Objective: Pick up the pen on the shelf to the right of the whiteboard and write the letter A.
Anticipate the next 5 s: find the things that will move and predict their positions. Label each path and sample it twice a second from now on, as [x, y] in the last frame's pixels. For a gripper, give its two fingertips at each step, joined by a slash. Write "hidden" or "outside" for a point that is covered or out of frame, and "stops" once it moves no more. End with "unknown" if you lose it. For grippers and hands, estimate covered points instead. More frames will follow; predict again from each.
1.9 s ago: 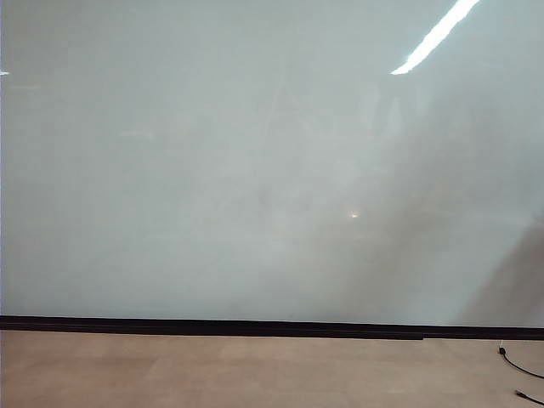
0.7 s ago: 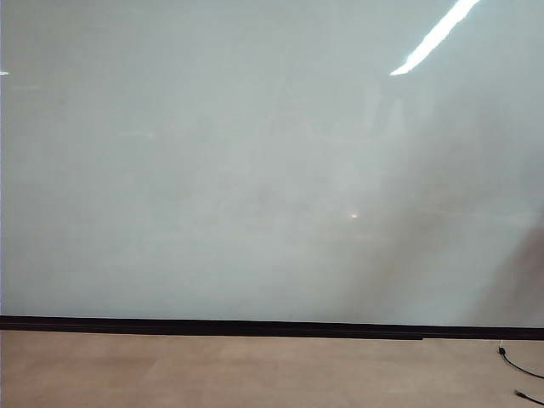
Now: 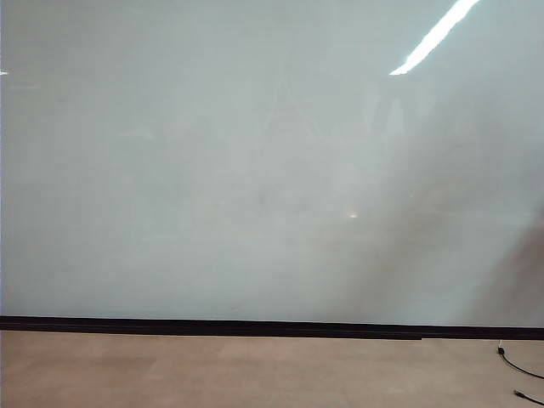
black and white marker pen: hidden hidden hidden hidden hidden hidden hidden hidden hidden [417, 116] [346, 126]
robot's right gripper: outside outside outside outside outside outside outside outside outside [407, 112]/[412, 112] [351, 115]/[355, 114]

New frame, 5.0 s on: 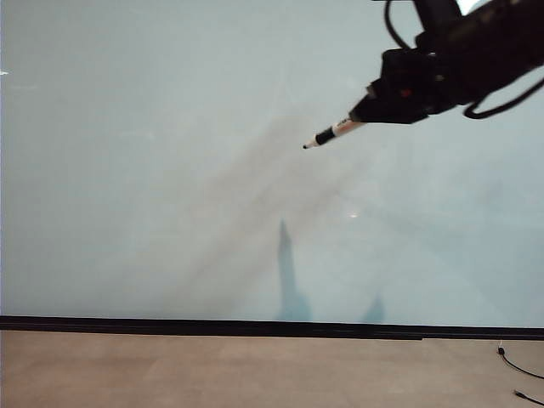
black and white marker pen: [346, 126] [314, 115] [295, 110] [295, 120] [294, 124] [295, 120] [298, 106] [304, 86] [313, 67] [321, 46] [331, 24]
robot's right gripper: [351, 115]/[355, 114] [306, 108]/[309, 106] [295, 98]/[299, 96] [295, 115]/[299, 113] [298, 112]/[301, 111] [300, 112]/[303, 110] [301, 96]/[304, 94] [312, 75]/[315, 73] [320, 55]/[324, 53] [328, 36]/[331, 34] [333, 26]/[337, 24]

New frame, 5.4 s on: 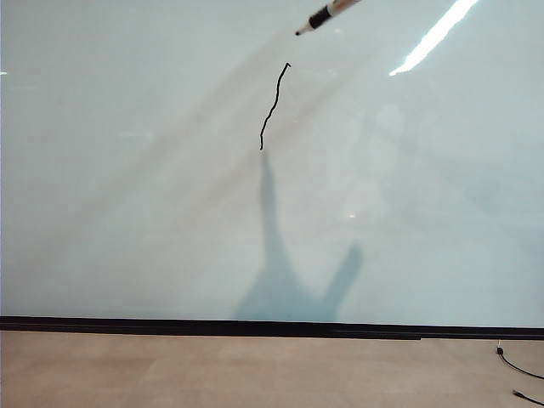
black and white marker pen: [340, 5] [330, 30] [319, 46] [318, 47] [317, 57] [319, 62] [324, 72] [329, 78] [334, 89] [344, 100] [351, 106]
robot's right gripper: outside [329, 21]/[334, 23] [325, 41]/[330, 43] [323, 36]/[328, 38] [322, 47]/[327, 49] [327, 57]/[332, 59] [334, 68]/[339, 70] [335, 71]/[340, 72] [340, 83]/[345, 84] [353, 97]/[358, 98] [354, 99]/[359, 100]

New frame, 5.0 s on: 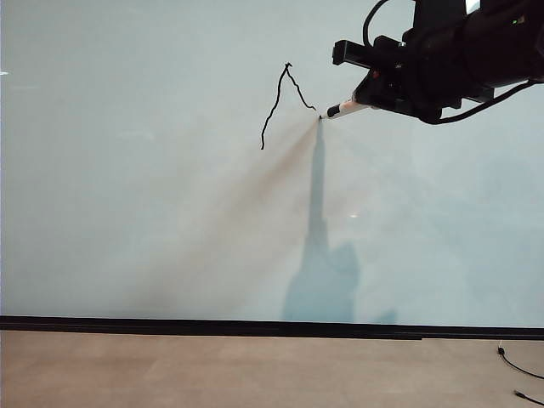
black and white marker pen: [351, 106] [355, 113] [359, 119] [368, 133] [332, 108] [298, 92] [297, 96] [302, 99] [307, 96] [314, 92] [321, 87]
robot's right gripper: [354, 99]/[359, 100] [359, 105]/[364, 106] [364, 116]/[370, 118] [371, 125]/[377, 126] [336, 100]/[342, 102] [299, 80]/[304, 81] [301, 92]/[306, 92] [307, 89]/[312, 90] [300, 92]/[305, 93] [305, 89]/[310, 90] [318, 80]/[323, 80]

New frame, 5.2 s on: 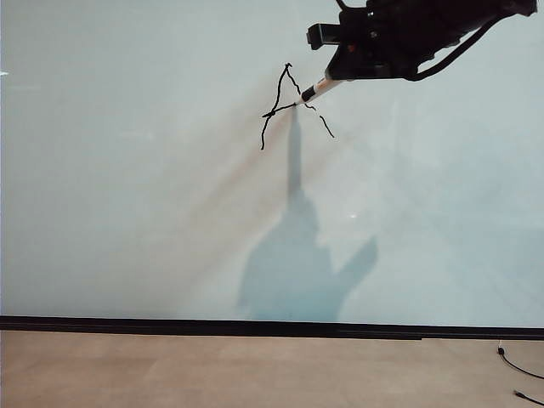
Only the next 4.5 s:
black and white marker pen: [325, 85] [334, 83] [337, 62] [388, 47] [466, 70] [497, 104] [525, 132] [541, 141] hidden hidden
robot's right gripper: [330, 76]/[335, 76] [341, 71]/[346, 71] [345, 68]/[350, 68] [391, 22]/[398, 23] [487, 52]/[493, 52] outside outside outside outside outside

